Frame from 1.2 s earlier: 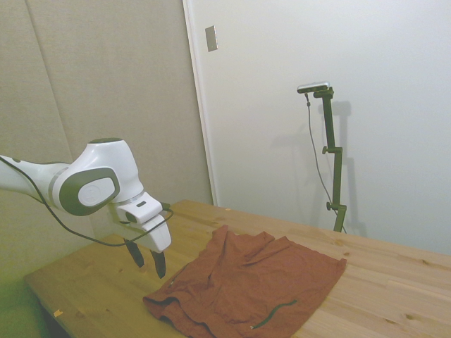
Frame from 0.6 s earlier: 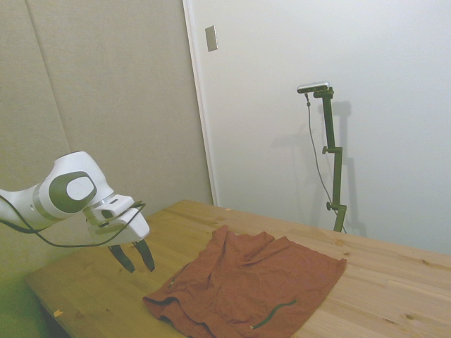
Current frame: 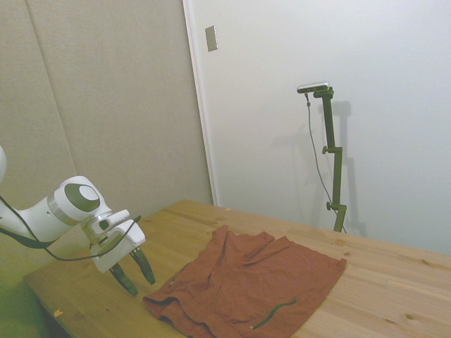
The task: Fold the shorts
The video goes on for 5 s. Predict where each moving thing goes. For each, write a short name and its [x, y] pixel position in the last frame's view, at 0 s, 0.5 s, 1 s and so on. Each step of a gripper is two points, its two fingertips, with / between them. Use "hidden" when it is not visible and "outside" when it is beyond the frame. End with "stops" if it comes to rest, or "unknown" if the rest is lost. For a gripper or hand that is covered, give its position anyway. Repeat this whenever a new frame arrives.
rust-red shorts: [244, 287] [244, 287] [244, 287] [244, 287] [244, 287] [243, 287] [245, 287] [251, 290] [255, 293] stops
gripper: [152, 281]/[136, 290] [163, 283]/[148, 296] [168, 282]/[153, 295] [165, 291]/[153, 301] [160, 296]/[154, 301] [149, 279]/[149, 279] [169, 267]/[169, 267] [199, 278]/[199, 278] [222, 314]/[222, 314] outside [237, 333]/[232, 328]

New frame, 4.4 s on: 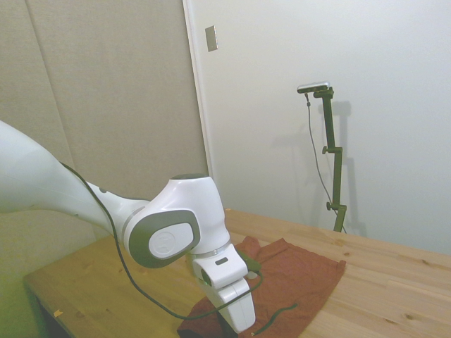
rust-red shorts: [257, 295] [257, 295] [257, 295] [257, 295] [257, 295] [258, 295] [259, 296] [260, 295] [262, 295] [265, 295] [266, 298]
gripper: outside outside/[233, 336] [217, 286]/[208, 286] [200, 258]/[184, 272] [203, 256]/[187, 270] [222, 256]/[206, 268] [223, 258]/[211, 267] [220, 260]/[214, 264] [221, 256]/[221, 256] [256, 235]/[256, 235] [299, 250]/[299, 250]

